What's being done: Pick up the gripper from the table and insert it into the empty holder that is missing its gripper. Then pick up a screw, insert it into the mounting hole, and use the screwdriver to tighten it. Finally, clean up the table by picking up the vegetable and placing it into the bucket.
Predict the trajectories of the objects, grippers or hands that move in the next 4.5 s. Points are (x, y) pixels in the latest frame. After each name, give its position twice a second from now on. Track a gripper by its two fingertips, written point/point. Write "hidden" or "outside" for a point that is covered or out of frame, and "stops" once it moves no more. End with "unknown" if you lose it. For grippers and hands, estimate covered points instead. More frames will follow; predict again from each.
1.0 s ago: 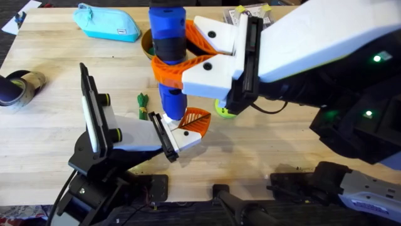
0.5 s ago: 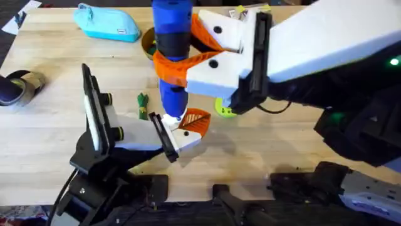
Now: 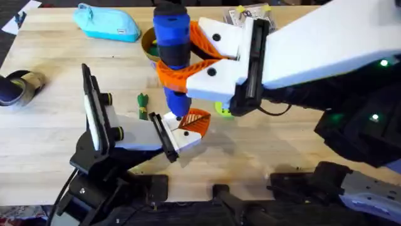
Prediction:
blue electric screwdriver: (175, 63) (175, 61) (174, 61) (173, 64) (173, 64) (176, 57) (205, 48) (240, 67) (253, 79) (266, 92)
right gripper: (157, 67)/(167, 47) (157, 65)/(167, 45) (156, 65)/(166, 46) (155, 66)/(165, 47) (155, 66)/(165, 47) (158, 59)/(169, 40) (187, 47)/(199, 30) (226, 66)/(231, 52) (239, 81)/(242, 69) (253, 96)/(253, 85)

